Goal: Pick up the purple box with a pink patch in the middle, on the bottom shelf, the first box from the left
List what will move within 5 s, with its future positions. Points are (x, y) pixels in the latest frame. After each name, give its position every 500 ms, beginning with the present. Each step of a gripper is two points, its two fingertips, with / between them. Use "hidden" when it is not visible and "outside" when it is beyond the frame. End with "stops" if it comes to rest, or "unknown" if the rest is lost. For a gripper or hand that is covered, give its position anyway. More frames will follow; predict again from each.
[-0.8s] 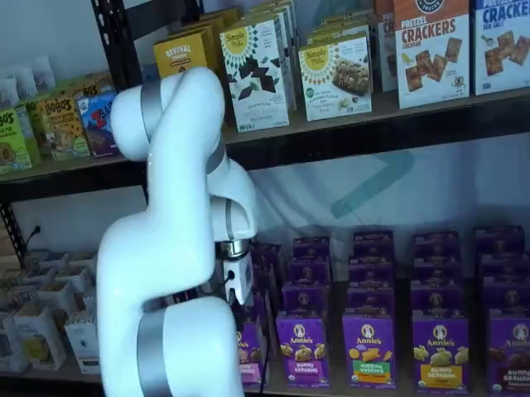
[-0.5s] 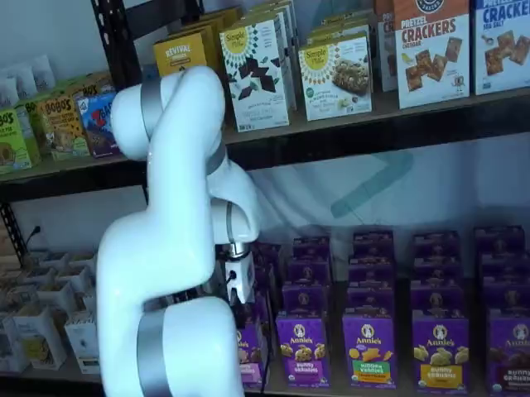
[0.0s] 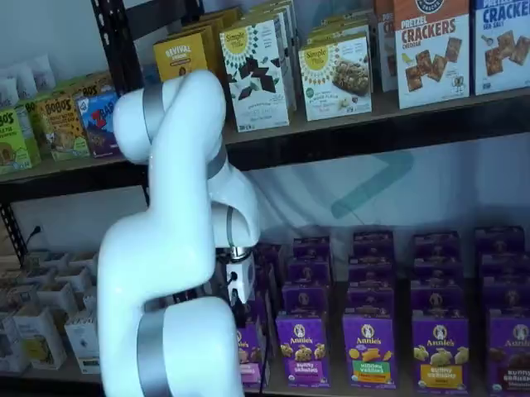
gripper: (241, 324)/(250, 299) (242, 324)/(250, 299) (243, 329)/(251, 304) (244, 334)/(252, 309) (242, 341)/(251, 317) (241, 346)/(250, 321) (242, 345)/(249, 327) (244, 346)/(250, 327) (243, 347)/(249, 329) (244, 346)/(249, 332) (246, 345)/(249, 334)

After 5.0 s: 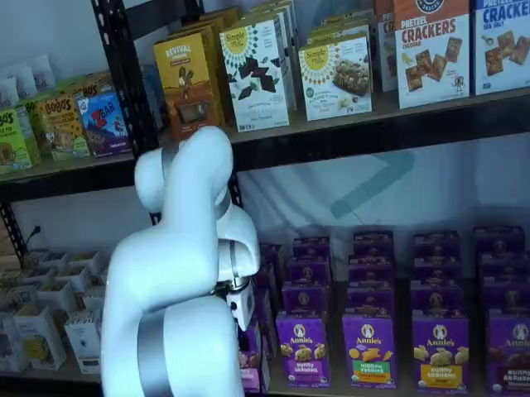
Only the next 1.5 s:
purple box with pink patch: (242, 356) (245, 357) (248, 356) (256, 344)
gripper: (246, 345)/(249, 334) (248, 345)/(252, 334) (251, 343)/(255, 331) (258, 332)/(261, 318)

